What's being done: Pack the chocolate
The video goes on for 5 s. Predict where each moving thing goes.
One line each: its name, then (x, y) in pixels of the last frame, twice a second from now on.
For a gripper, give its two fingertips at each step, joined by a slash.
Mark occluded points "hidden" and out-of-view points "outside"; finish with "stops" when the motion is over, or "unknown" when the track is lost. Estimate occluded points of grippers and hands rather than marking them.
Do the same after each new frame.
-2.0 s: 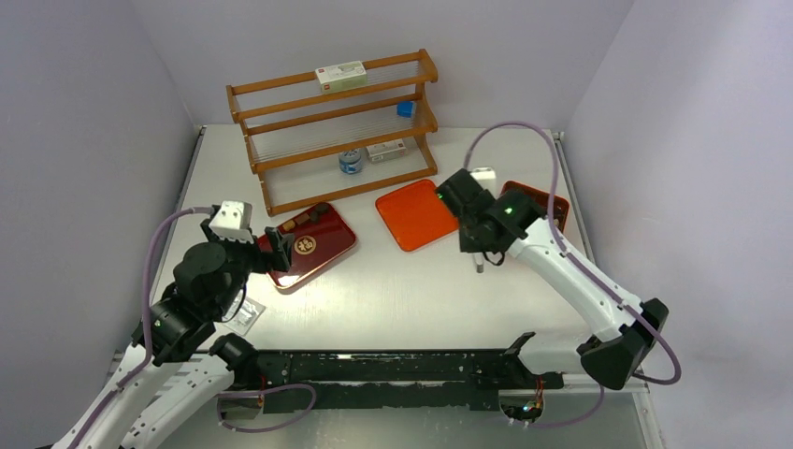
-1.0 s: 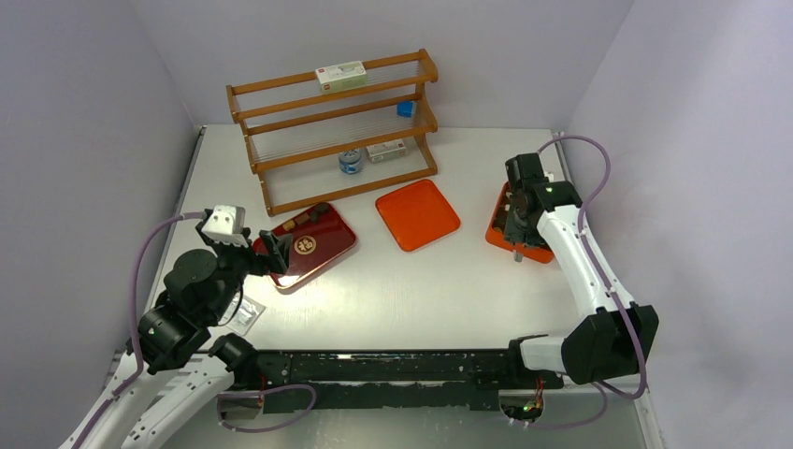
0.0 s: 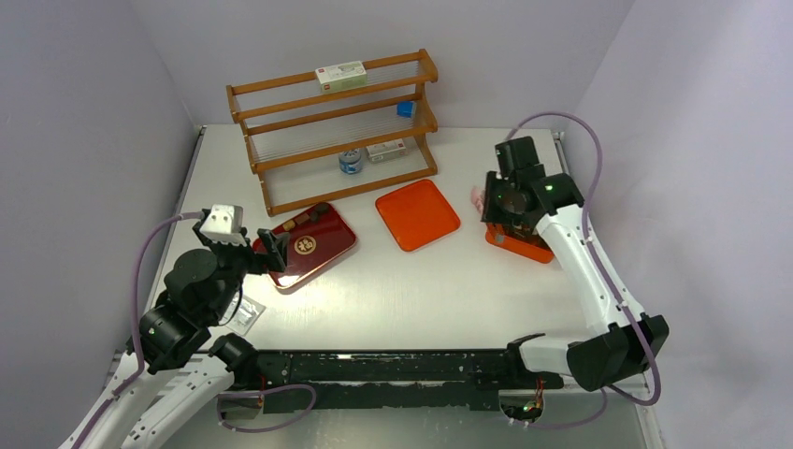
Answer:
pink-tipped tongs: (491, 217) (409, 220) (342, 224) (322, 232) (322, 235) (324, 236) (326, 240) (334, 241) (342, 243) (371, 239) (440, 227)
robot's left gripper: (246, 228)/(286, 232) (226, 229)/(267, 229) (214, 231)/(255, 229) stops
robot's right gripper: (484, 218)/(494, 219) (403, 221)/(413, 218) (336, 229)/(346, 225) (324, 238)/(333, 233) (325, 242)/(333, 237) (327, 243)/(333, 239) (332, 250)/(338, 247) (339, 260)/(344, 257) (342, 253)/(348, 250) (375, 250)/(381, 247) (443, 239)/(450, 239)

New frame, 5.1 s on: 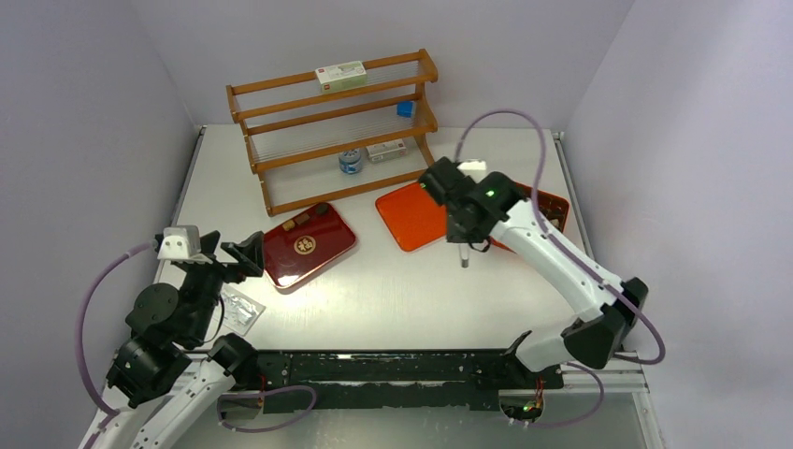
pink-tipped tongs: (457, 224) (510, 227) (522, 227) (524, 228) (506, 226) (458, 222) (410, 219) (354, 222) (326, 225) (319, 230) (318, 230)
robot's right gripper: (461, 236)/(468, 236) (512, 244)/(519, 245) (524, 245)/(530, 247) (523, 248)/(533, 250) (524, 245)/(535, 248) (510, 219)/(521, 222) (426, 215)/(436, 214) (346, 227)/(356, 222) (325, 233)/(335, 227) (322, 240)/(332, 233) (321, 242)/(330, 235)

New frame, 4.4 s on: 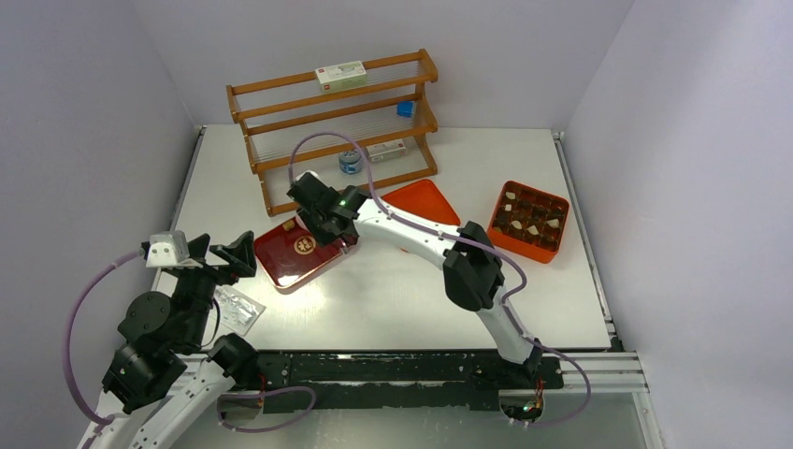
pink-tipped tongs: (320, 229) (318, 230) (316, 231) (317, 235) (317, 236) (334, 237) (359, 232) (414, 221) (459, 220) (494, 227) (528, 235)
robot's right gripper: (323, 239)/(332, 233) (321, 241)/(330, 234) (319, 241)/(329, 234) (320, 244)/(329, 237) (321, 243)/(328, 239) (337, 242)/(343, 239) (362, 240)/(369, 239) (415, 231)/(423, 232) (457, 231)/(465, 234) (503, 233)/(511, 237) (537, 248)/(546, 254)

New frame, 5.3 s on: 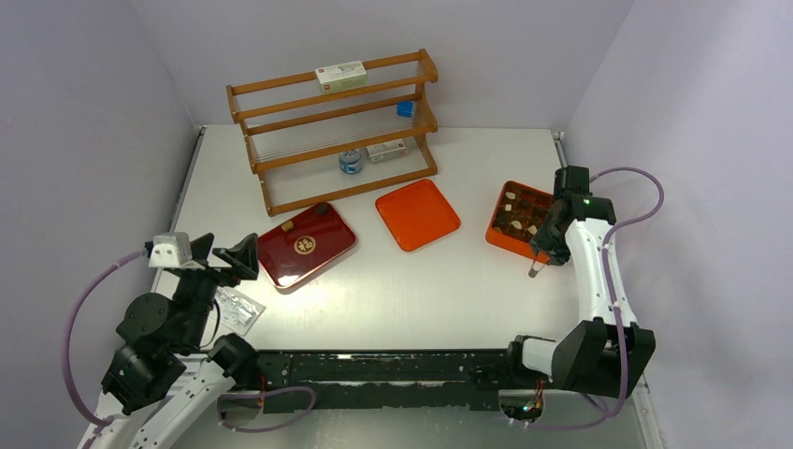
pink-tipped tongs: (548, 239) (549, 239) (527, 227) (475, 235) (410, 264) (398, 278) (387, 291) (380, 299) stops
robot's left gripper: (213, 232)/(254, 232) (213, 232)/(254, 232) (213, 232)/(255, 233) (223, 230)/(264, 231) (227, 229)/(268, 230) (227, 229)/(269, 230) (229, 229)/(270, 230) (239, 228)/(281, 231) (318, 206)/(342, 222) (391, 214)/(396, 220) (424, 236)/(429, 242)
robot's right gripper: (538, 254)/(549, 261) (538, 254)/(550, 262) (529, 227)/(540, 236) (460, 230)/(471, 232) (404, 267)/(415, 264) (382, 290)/(394, 284) (379, 312)/(392, 306) (379, 286)/(413, 277) (432, 219)/(467, 229) (452, 205)/(486, 222) (464, 215)/(494, 232)

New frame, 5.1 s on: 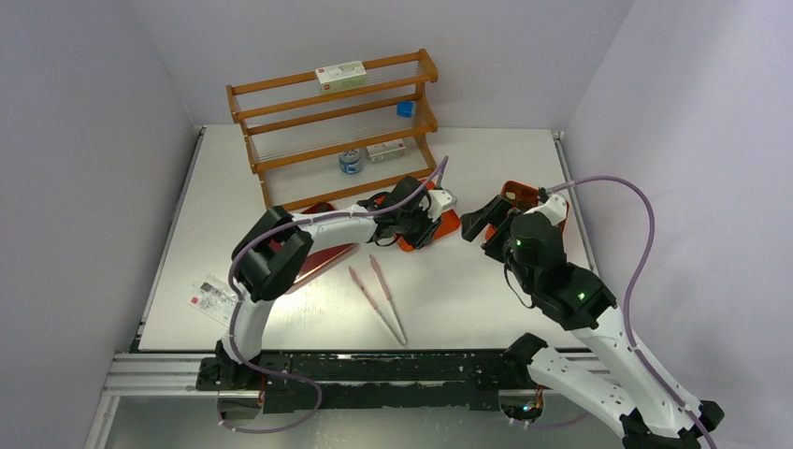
orange lid: (418, 215) (418, 214) (416, 213) (408, 213) (408, 212) (404, 218) (404, 220) (405, 220) (408, 220) (410, 210) (444, 169)
robot's left gripper: (425, 236)/(430, 243) (421, 238)/(426, 245) (422, 240)/(425, 245) (416, 245)/(416, 246) (416, 225)/(417, 226) (410, 233)/(410, 233) (410, 236)/(410, 236) (411, 235)/(411, 235) (412, 233)/(412, 234) (396, 197)/(407, 205) (365, 157)/(382, 163)
robot's right gripper: (464, 216)/(495, 233) (465, 218)/(496, 235) (463, 219)/(494, 235) (459, 211)/(491, 227) (465, 181)/(499, 199) (468, 178)/(493, 189) (438, 212)/(459, 195) (424, 244)/(429, 216) (411, 242)/(411, 222) (411, 219)/(411, 218) (429, 153)/(430, 153)

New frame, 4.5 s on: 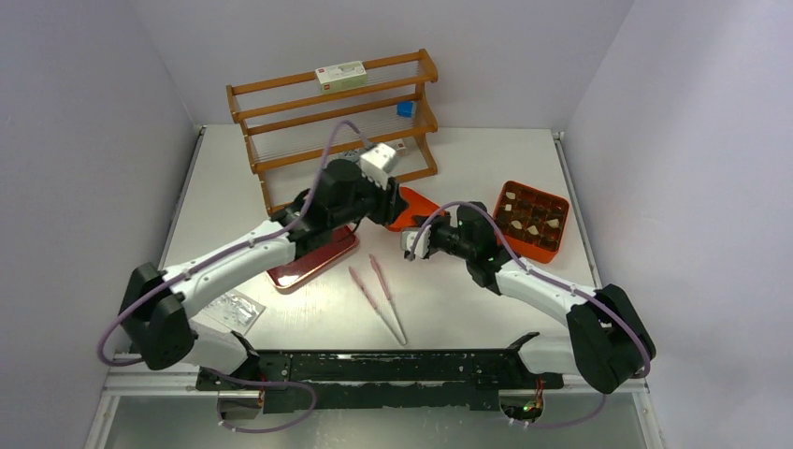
orange lid: (410, 210) (444, 168) (478, 127) (518, 105) (544, 106) (546, 112) (542, 119) (538, 127) (518, 142) (492, 167) (464, 194)
orange compartment box: (528, 221) (528, 221) (528, 221) (528, 221) (528, 221) (527, 221) (525, 223) (511, 227) (487, 233) (473, 237) (460, 242)
brown chocolate piece: (524, 201) hidden hidden hidden (524, 201) (524, 202) (521, 203) (507, 205) (484, 210) hidden hidden
robot's left gripper: (395, 196)/(407, 204) (365, 157)/(382, 163) (409, 188)/(421, 192) (466, 217)/(478, 222) (493, 220)/(503, 224) (493, 224)/(501, 227) (493, 224)/(495, 225) (474, 228)/(477, 229) (444, 235)/(448, 236) (411, 234)/(419, 236) (401, 191)/(422, 196)
robot's right gripper: (411, 219)/(411, 218) (430, 152)/(431, 151) (467, 128)/(468, 128) (524, 112)/(525, 113) (541, 120)/(542, 121) (542, 127)/(543, 128) (538, 133)/(539, 133) (536, 138)/(538, 138) (514, 146)/(516, 147) (485, 164)/(486, 165) (477, 192)/(477, 193)

